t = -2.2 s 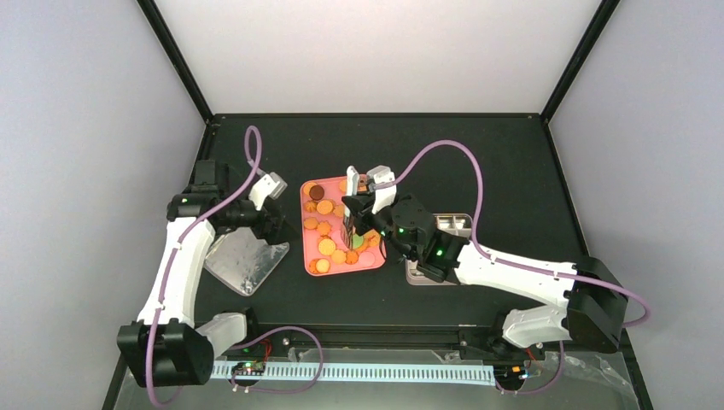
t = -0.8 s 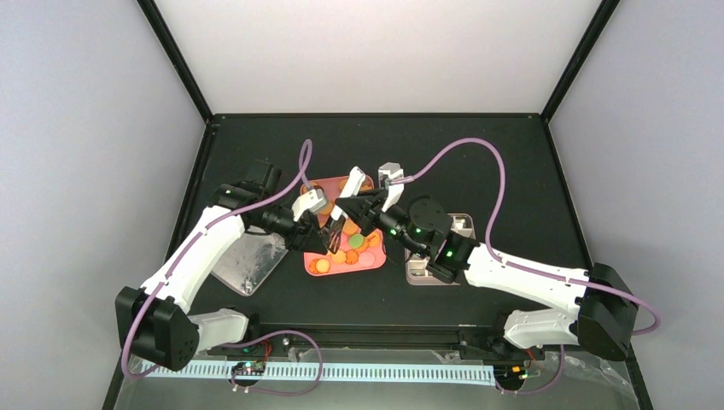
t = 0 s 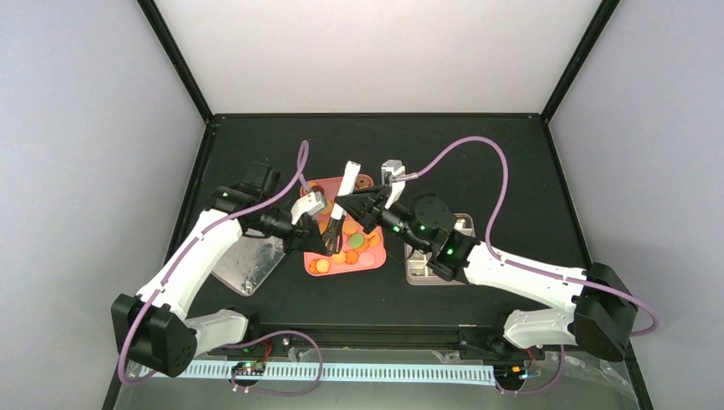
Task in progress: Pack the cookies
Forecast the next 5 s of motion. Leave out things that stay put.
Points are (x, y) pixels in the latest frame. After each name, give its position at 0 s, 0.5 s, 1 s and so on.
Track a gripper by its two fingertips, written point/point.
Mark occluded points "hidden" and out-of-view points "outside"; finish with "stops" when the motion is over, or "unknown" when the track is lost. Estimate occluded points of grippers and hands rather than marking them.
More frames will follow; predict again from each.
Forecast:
white-handled tongs: (342, 207) (339, 208) (338, 208) (338, 206) (343, 206) (348, 207) (361, 212) (348, 209) (336, 205) (337, 198) (337, 197)
robot's left gripper: (330, 240)/(331, 241) (332, 244)/(332, 244) (330, 244)/(330, 244) (329, 242)/(329, 242) (329, 242)/(329, 243) (322, 226)/(328, 245) (294, 203)/(315, 228) (282, 203)/(305, 225) (276, 201)/(300, 223) (277, 207)/(300, 227) (278, 207)/(300, 228)
robot's right gripper: (341, 188)/(347, 184) (339, 187)/(347, 182) (338, 195)/(346, 187) (329, 204)/(337, 192) (327, 196)/(331, 184) (335, 199)/(339, 192) (351, 205)/(361, 197) (350, 210)/(363, 202) (344, 205)/(356, 197) (335, 200)/(346, 194) (342, 210)/(351, 204)

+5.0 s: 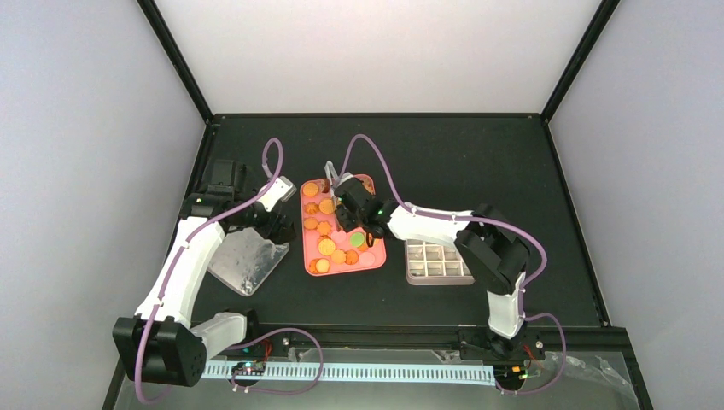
white-handled tongs: (337, 197) (337, 197) (339, 198) (340, 201) (334, 210) (329, 219) stops
robot's left gripper: (278, 207)/(301, 228) (278, 207)/(301, 228) (278, 207)/(301, 228) (279, 207)/(302, 228) (290, 207)/(311, 223) (304, 217)/(323, 225) (311, 218)/(331, 225) (310, 212)/(330, 220) (321, 223)/(336, 230) (326, 229)/(332, 231) (326, 225)/(329, 226)
robot's right gripper: (342, 209)/(351, 204) (349, 205)/(360, 199) (350, 212)/(355, 209) (356, 209)/(356, 209) (346, 212)/(346, 212) (335, 214)/(335, 214) (336, 219)/(336, 219) (337, 222)/(337, 222) (337, 222)/(337, 222) (338, 223)/(338, 223) (348, 224)/(348, 224)

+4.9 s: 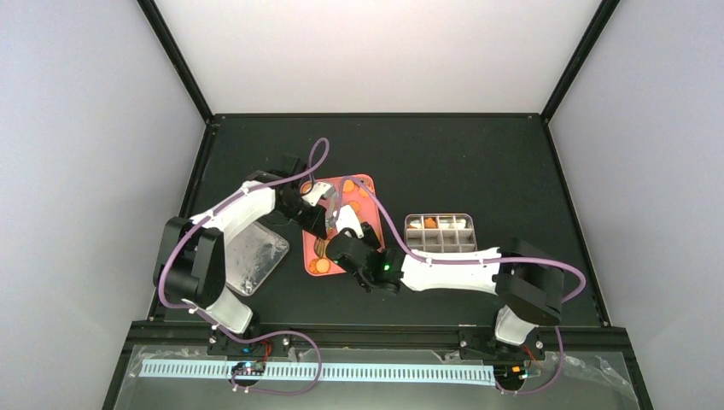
white-handled tongs: (334, 219) (334, 212) (329, 211) (324, 212) (328, 196) (335, 190) (335, 199) (338, 195) (340, 204) (341, 211) (340, 214)
robot's left gripper: (326, 227)/(329, 228) (321, 213)/(323, 214) (312, 203)/(313, 203) (310, 197)/(310, 197) (309, 183)/(310, 183) (305, 178)/(306, 178) (307, 190)/(307, 191) (305, 192)/(306, 192) (308, 196)/(311, 201) (313, 198)/(323, 220) (316, 214)/(317, 216)
robot's right gripper: (346, 224)/(346, 224) (355, 223)/(355, 223) (357, 222)/(357, 222) (321, 233)/(335, 222) (346, 222)/(362, 212) (349, 211)/(362, 204) (348, 206)/(352, 198) (341, 184)/(345, 183) (340, 182)/(342, 182) (330, 198)/(333, 195) (326, 202)/(331, 199)

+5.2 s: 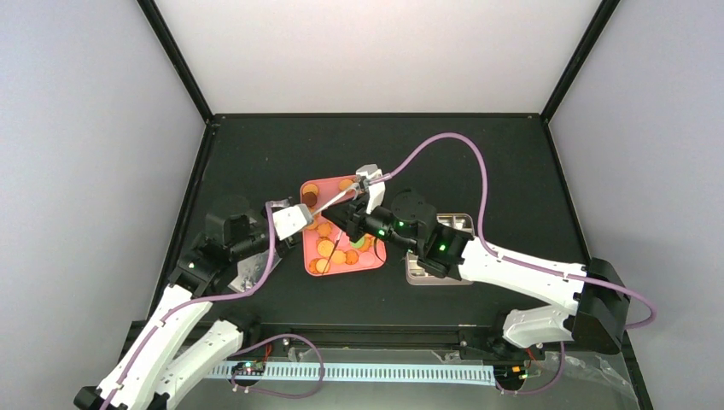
white-handled tongs: (339, 215) (345, 218) (348, 219) (337, 234) (337, 231) (337, 230) (337, 232) (337, 234) (336, 234) (336, 231) (346, 227)
robot's left gripper: (316, 213)/(317, 216) (317, 215)/(318, 218) (320, 217)/(321, 220) (324, 224)/(324, 225) (323, 218)/(323, 219) (327, 221)/(328, 222) (329, 224)/(329, 225) (329, 227)/(329, 228) (330, 226)/(330, 227) (330, 225)/(330, 226) (328, 216)/(331, 228)
robot's right gripper: (326, 201)/(331, 198) (336, 203)/(341, 199) (343, 203)/(351, 197) (341, 218)/(363, 192) (350, 225)/(372, 197) (352, 227)/(363, 195) (378, 230)/(381, 189) (365, 218)/(358, 183) (355, 221)/(343, 194) (345, 214)/(334, 195) (337, 210)/(334, 197)

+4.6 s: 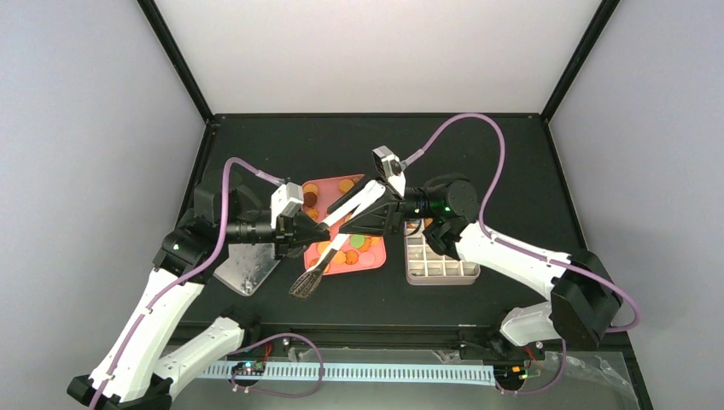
white-handled tongs: (336, 231) (348, 226) (354, 224) (351, 223) (347, 222) (347, 223) (357, 226) (360, 227) (364, 225) (374, 224) (393, 224)
round orange cookie: hidden hidden hidden hidden hidden (352, 221) hidden (351, 216) (354, 212) (362, 209) (376, 204)
robot's left gripper: (330, 225)/(330, 226) (326, 212)/(330, 230) (314, 214)/(321, 230) (304, 210)/(314, 222) (276, 207)/(288, 217) (264, 210)/(276, 218) (266, 206)/(278, 214) stops
robot's right gripper: (344, 214)/(333, 197) (337, 207)/(336, 195) (344, 202)/(351, 191) (337, 209)/(348, 198) (328, 188)/(340, 179) (328, 194)/(341, 185) (342, 203)/(355, 195) (348, 201)/(354, 197) (352, 199)/(358, 196) (359, 189)/(366, 186) (379, 184)/(386, 181)

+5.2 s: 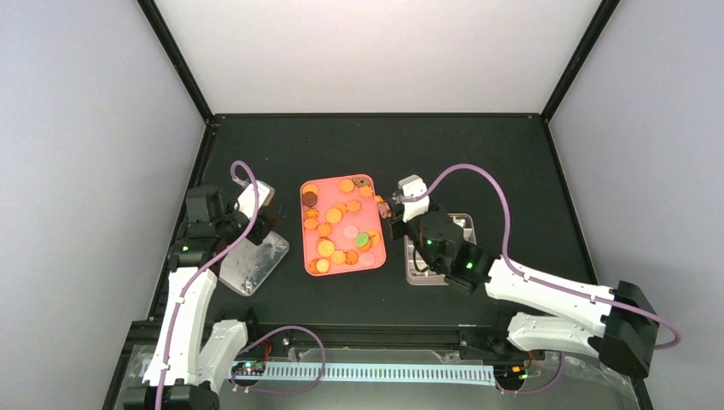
white-handled tongs: (400, 224) (425, 231) (449, 236) hidden hidden hidden hidden hidden hidden hidden hidden
round orange cookie: (381, 203) (406, 206) (434, 214) hidden hidden hidden hidden hidden hidden hidden hidden
robot's right gripper: (388, 190)/(394, 187) (416, 195)/(423, 193) (439, 200)/(447, 199) (456, 196)/(464, 196) (453, 196)/(460, 195) (449, 196)/(464, 195) (447, 189)/(461, 188) (436, 183)/(449, 181) stops

